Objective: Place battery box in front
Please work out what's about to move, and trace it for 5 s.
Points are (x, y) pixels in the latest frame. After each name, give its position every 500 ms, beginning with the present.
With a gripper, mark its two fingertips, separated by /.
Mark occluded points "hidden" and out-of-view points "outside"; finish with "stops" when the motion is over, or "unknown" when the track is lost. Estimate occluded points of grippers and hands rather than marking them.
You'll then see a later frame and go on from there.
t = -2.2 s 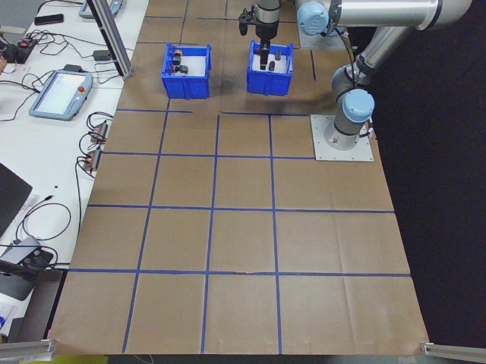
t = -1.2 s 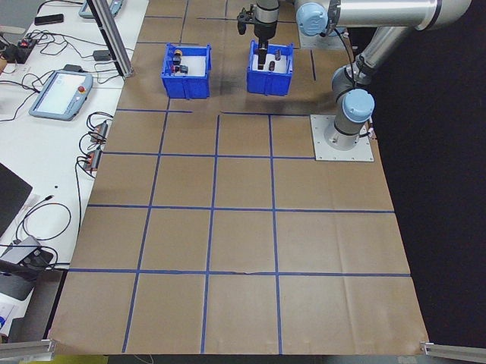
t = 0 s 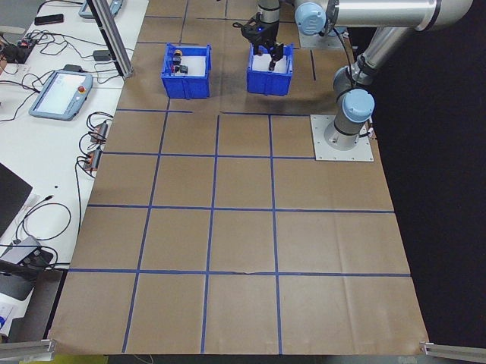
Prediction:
blue bin with dark cylindrical batteries: (270, 68) (270, 68) (270, 68) (270, 68) (270, 68) (270, 68) (262, 70) (253, 71) (243, 73) (222, 70) (207, 65)
blue bin with push buttons: (187, 71) (187, 71) (187, 71) (187, 71) (187, 71) (187, 71) (183, 56) (178, 37) (174, 18) (187, 7) (200, 3)
left gripper: outside outside (188, 41)/(209, 43) (194, 57)/(214, 57) (199, 63)/(213, 62) (203, 64)/(210, 63) outside outside outside outside outside
right gripper: (275, 62)/(258, 54) (287, 59)/(268, 53) (299, 56)/(277, 53) (301, 63)/(281, 59) (298, 65)/(284, 63) (292, 65)/(286, 64) (285, 66)/(280, 65) (276, 67)/(272, 66) (268, 68)/(265, 67) (246, 64)/(243, 62) (229, 59)/(225, 57)

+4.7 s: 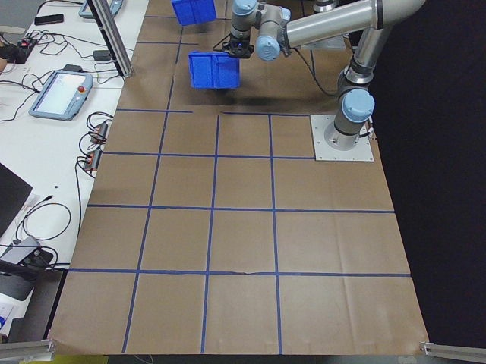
blue bin with dark cylindrical batteries: (214, 69) (203, 63) (193, 57) (186, 55) (182, 56) (184, 62) (187, 69) stops
blue bin with push buttons: (194, 4) (203, 3) (213, 3) (219, 4) (223, 8) (231, 16) (239, 24) (246, 32) (253, 40) (255, 47) (256, 53)
left gripper: outside outside outside outside outside outside (254, 14)/(258, 14) (261, 22)/(265, 22) (269, 30)/(273, 30) (271, 38)/(276, 38) (271, 46)/(277, 46)
right gripper: (238, 62)/(234, 60) (224, 58)/(221, 55) (211, 53)/(207, 50) (202, 53)/(199, 49) (197, 56)/(194, 52) (193, 53)/(190, 48) (190, 50)/(187, 44) (210, 49)/(206, 41) (231, 48)/(226, 37) (240, 50)/(237, 39) (246, 54)/(245, 43)

